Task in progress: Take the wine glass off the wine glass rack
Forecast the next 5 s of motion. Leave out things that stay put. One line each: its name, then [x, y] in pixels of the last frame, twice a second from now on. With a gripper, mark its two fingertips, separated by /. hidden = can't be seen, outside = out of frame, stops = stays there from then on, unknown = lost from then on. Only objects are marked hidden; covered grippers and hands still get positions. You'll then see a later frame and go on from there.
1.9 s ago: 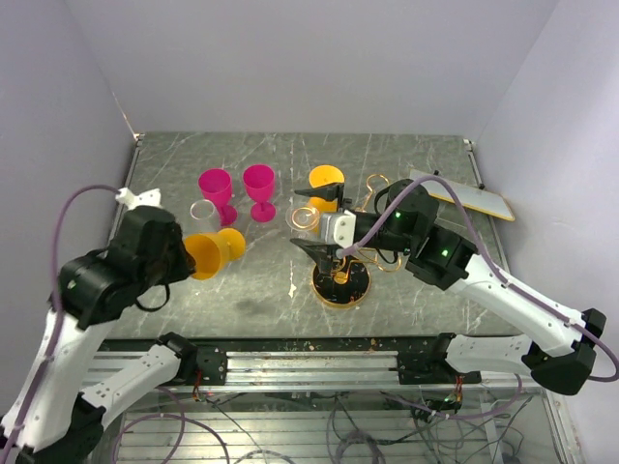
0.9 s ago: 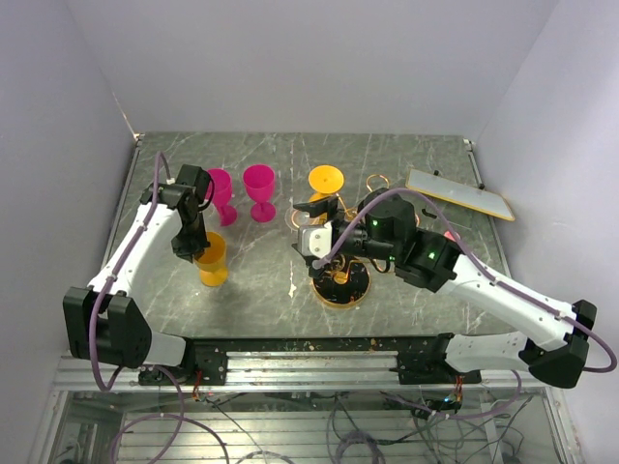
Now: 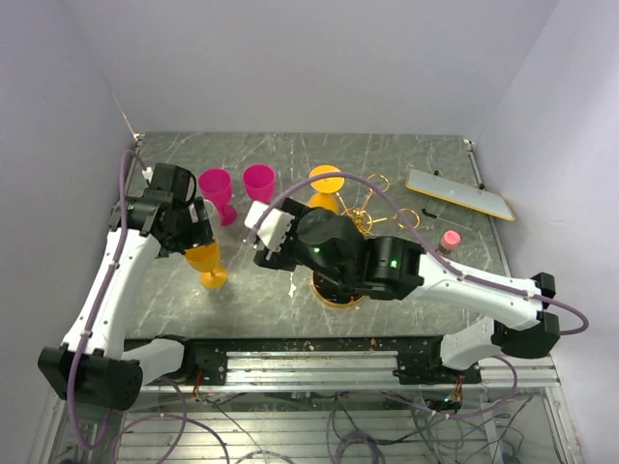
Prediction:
clear wine glass: hidden hidden [303, 238] [303, 238] [301, 239] [292, 247] [285, 251] [281, 239] [277, 227] [274, 211] [267, 206]
robot's left gripper: [168, 254]/[204, 244] [158, 239]/[196, 227] [154, 234]/[193, 222] [154, 235]/[193, 222] [153, 234]/[192, 222] [154, 233]/[193, 221] [157, 232]/[196, 220] [159, 217]/[198, 206] [169, 207]/[205, 198] [181, 222]/[213, 213] [213, 231]/[234, 227]
robot's right gripper: [269, 239]/[282, 210] [280, 230]/[293, 211] [286, 226]/[290, 219] [286, 222]/[288, 219] [289, 217]/[290, 215] [293, 212]/[294, 210] [302, 205]/[303, 204] [316, 195]/[317, 194] [301, 189]/[302, 188] [290, 168]/[291, 166] [286, 156]/[287, 155]

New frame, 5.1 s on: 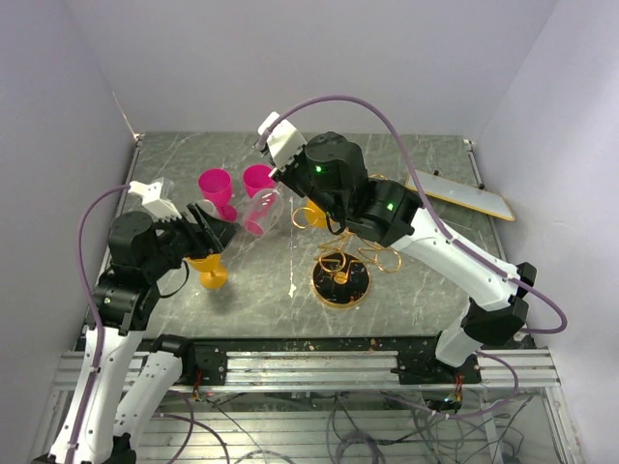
clear wine glass: [266, 206] [266, 206] [266, 206] [263, 199] [247, 201] [225, 215] [227, 228] [242, 233] stops
robot's left gripper: [218, 229]/[238, 224] [233, 232]/[242, 221] [251, 229]/[251, 215] [252, 215]/[249, 210] [233, 210]/[233, 210] [216, 215]/[217, 215] [243, 228]/[243, 228] [256, 231]/[256, 231] [254, 230]/[259, 230] [243, 224]/[265, 224] [232, 206]/[262, 207]
robot's right gripper: [286, 157]/[287, 156] [287, 156]/[288, 155] [287, 156]/[288, 155] [295, 152]/[296, 151] [294, 167]/[317, 148] [308, 181]/[339, 150] [314, 196]/[340, 161] [306, 174]/[332, 153] [316, 157]/[348, 144] [331, 150]/[357, 143] [328, 164]/[345, 161]

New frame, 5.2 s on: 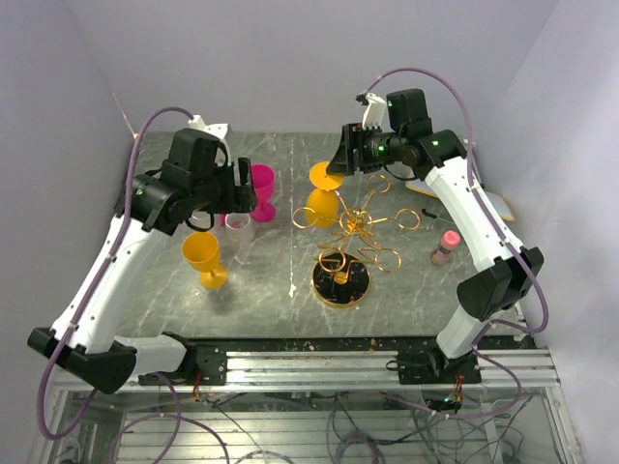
orange plastic wine glass: [324, 197] [334, 193] [337, 194] [348, 194] [356, 172] [342, 136] [323, 126] [300, 143] [261, 186] [222, 267] [229, 284]
robot's left gripper: [226, 201]/[257, 201] [223, 201]/[255, 201] [223, 201]/[255, 200] [223, 201]/[256, 200] [221, 198]/[256, 198] [247, 161]/[273, 159] [274, 148]/[276, 138] [281, 148]/[279, 147] [239, 183]/[239, 183] [226, 258]/[226, 258] [246, 281]/[246, 281]
robot's right gripper: [328, 170]/[343, 168] [336, 172]/[341, 171] [341, 179]/[344, 179] [355, 176]/[356, 176] [358, 157]/[359, 158] [361, 104]/[361, 105] [375, 108]/[374, 109] [357, 119]/[356, 120] [375, 111]/[378, 131] [416, 133]/[446, 148] [435, 142]/[472, 154]

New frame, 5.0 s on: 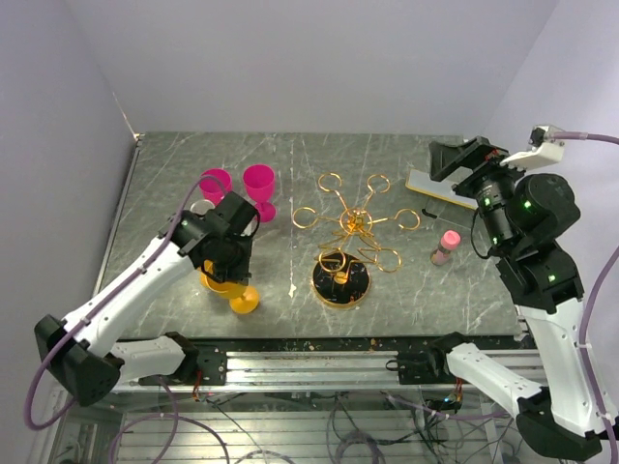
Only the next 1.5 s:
robot's left gripper: [245, 282]/[245, 282] [242, 286]/[255, 287] [213, 232]/[248, 232] [162, 178]/[199, 183]
robot's right gripper: [435, 142]/[471, 153] [451, 151]/[490, 161] [461, 161]/[502, 166] [490, 171]/[532, 172]

